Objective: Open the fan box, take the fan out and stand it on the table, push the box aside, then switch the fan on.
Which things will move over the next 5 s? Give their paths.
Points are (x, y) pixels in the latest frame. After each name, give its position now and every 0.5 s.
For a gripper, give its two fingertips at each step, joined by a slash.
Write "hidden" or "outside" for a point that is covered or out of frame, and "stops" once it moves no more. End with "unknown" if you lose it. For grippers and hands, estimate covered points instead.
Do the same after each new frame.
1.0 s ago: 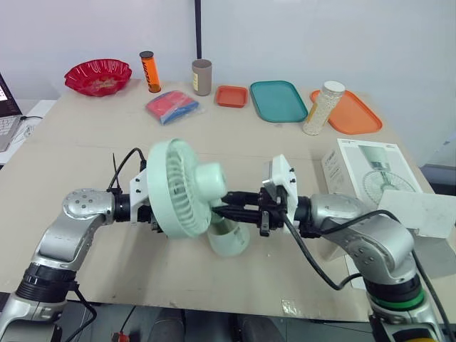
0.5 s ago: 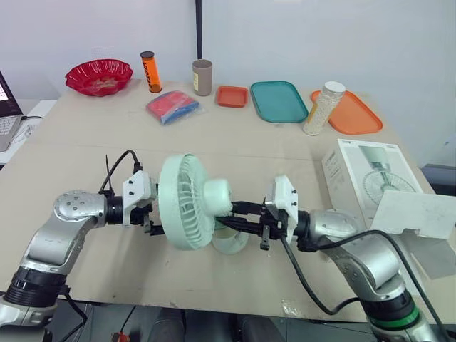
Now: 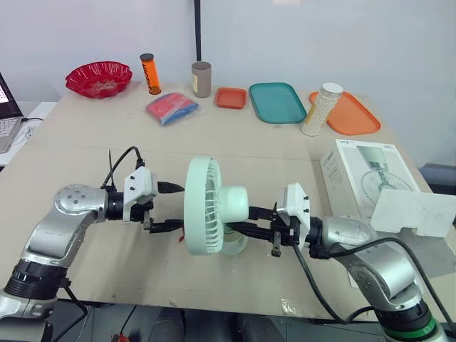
mint green desk fan: (214, 208) (223, 208) (224, 210) (223, 209) (224, 209) (223, 209) stops
left gripper: (185, 189)/(186, 223) (207, 195)/(202, 221) (212, 208)/(209, 217) (217, 214)/(215, 218) (213, 212)/(212, 217) (214, 214)/(212, 219) stops

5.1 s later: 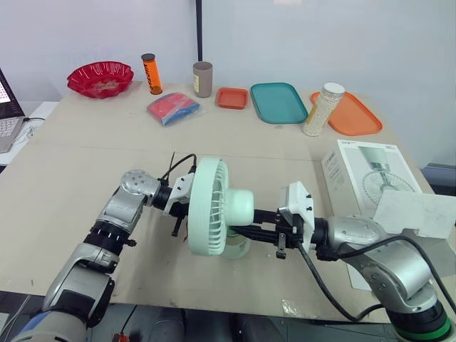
mint green desk fan: (219, 210) (219, 212) (221, 209) (219, 207) (211, 206) (203, 195) (197, 180) (201, 172) (204, 169) (208, 168) (212, 166)
left gripper: (215, 217)/(214, 222) (215, 219)/(214, 223) (208, 211)/(207, 215) (194, 200)/(194, 204) (187, 204)/(187, 207) (179, 204)/(179, 207) (175, 204)/(175, 208) (173, 211)/(172, 214) (170, 219)/(170, 222) stops
right gripper: (234, 214)/(229, 227) (234, 215)/(229, 228) (235, 213)/(230, 226) (233, 210)/(228, 223) (228, 210)/(223, 222) (222, 200)/(216, 211) (215, 187)/(209, 196) (219, 179)/(213, 188) (221, 177)/(215, 186) (226, 175)/(215, 196) (234, 176)/(220, 204)

